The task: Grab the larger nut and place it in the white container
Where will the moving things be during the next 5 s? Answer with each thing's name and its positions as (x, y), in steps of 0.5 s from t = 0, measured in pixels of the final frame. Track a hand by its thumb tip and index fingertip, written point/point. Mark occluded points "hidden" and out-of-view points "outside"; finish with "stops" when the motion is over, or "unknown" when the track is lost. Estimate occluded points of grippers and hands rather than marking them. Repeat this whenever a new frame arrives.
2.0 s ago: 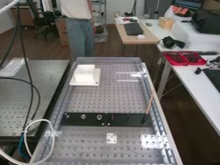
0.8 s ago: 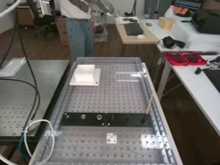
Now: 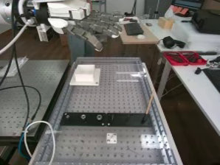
five-fingered robot hand: (102, 37)/(121, 17) (93, 55)/(108, 40) (86, 80)/(104, 76) (79, 98)/(91, 98) (79, 107)/(88, 106) (80, 113)/(86, 111) (80, 114)/(86, 113) stops
human hand in black glove on the left: outside outside (78, 2)/(82, 3) (77, 10)/(82, 12) (78, 15)/(82, 17) (78, 18)/(83, 20) (79, 19)/(83, 21) (79, 20)/(84, 22) stops

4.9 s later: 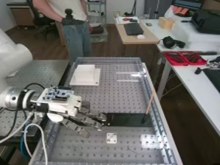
five-fingered robot hand: (81, 116)/(87, 113) (81, 116)/(87, 114) (81, 117)/(87, 115) (81, 117)/(86, 116) (81, 117)/(86, 116) (82, 115)/(87, 114) (86, 94)/(91, 93) (86, 76)/(91, 75) (85, 68)/(90, 67) (84, 69)/(92, 67) (87, 62)/(100, 57)
human hand in black glove on the left: (79, 21)/(84, 23) (79, 22)/(84, 23) (79, 22)/(84, 24) (79, 23)/(84, 25) (79, 23)/(84, 25) (81, 21)/(86, 22) (82, 12)/(87, 13) (82, 10)/(87, 11) (82, 10)/(87, 11) (81, 10)/(86, 11) outside

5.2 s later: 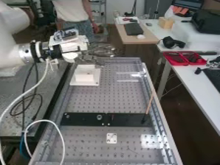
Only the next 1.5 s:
five-fingered robot hand: (89, 57)/(105, 49) (96, 38)/(116, 23) (102, 33)/(127, 16) (106, 37)/(135, 21)

